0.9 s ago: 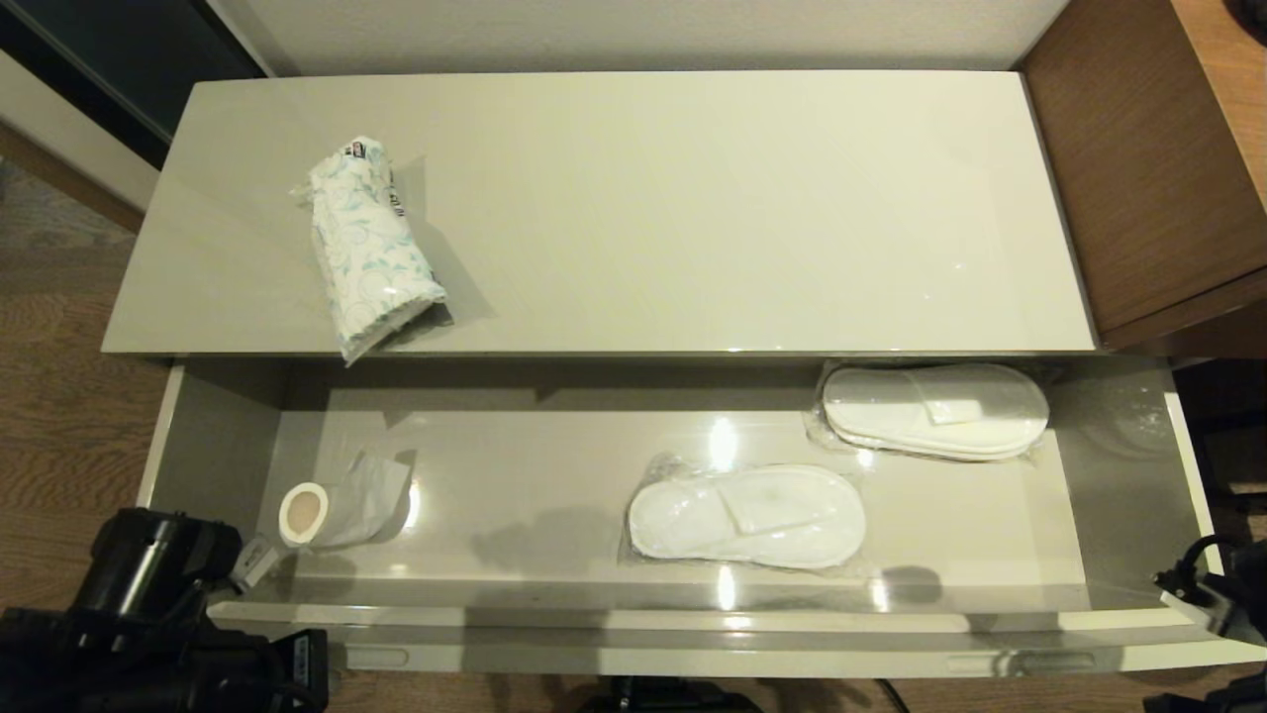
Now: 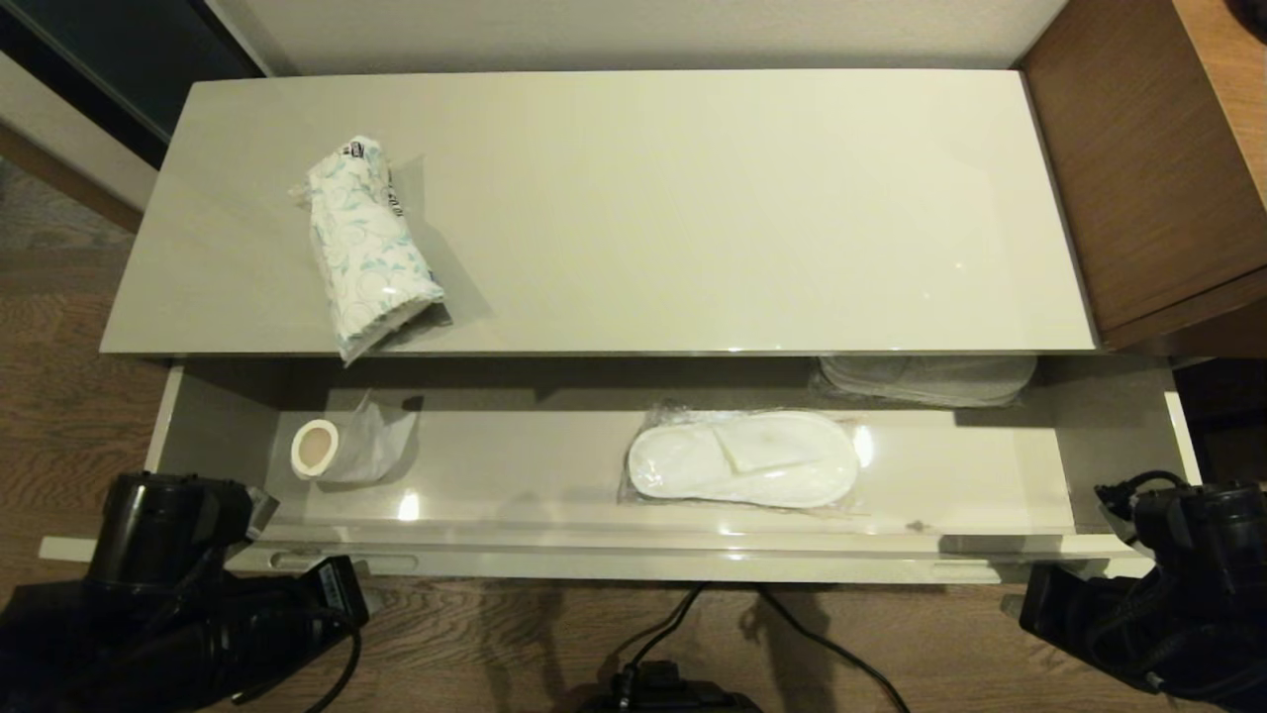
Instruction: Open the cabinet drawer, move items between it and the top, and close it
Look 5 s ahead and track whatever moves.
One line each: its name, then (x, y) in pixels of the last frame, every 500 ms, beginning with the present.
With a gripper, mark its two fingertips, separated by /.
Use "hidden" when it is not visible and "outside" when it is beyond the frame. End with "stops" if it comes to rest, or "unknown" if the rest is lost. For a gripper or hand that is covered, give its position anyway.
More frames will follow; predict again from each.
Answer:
glossy cream cabinet drawer: (663, 471) (666, 441) (668, 410) (669, 397) stops
robot's left gripper: (375, 607)/(378, 605) (371, 470)/(373, 468) (353, 407)/(355, 404) (291, 406)/(294, 403) (117, 483)/(121, 479) outside outside outside outside outside outside
robot's right gripper: (998, 622)/(1001, 624) (1008, 529)/(1010, 530) (1031, 490)/(1033, 491) (1102, 475)/(1104, 476) outside outside outside outside outside outside outside

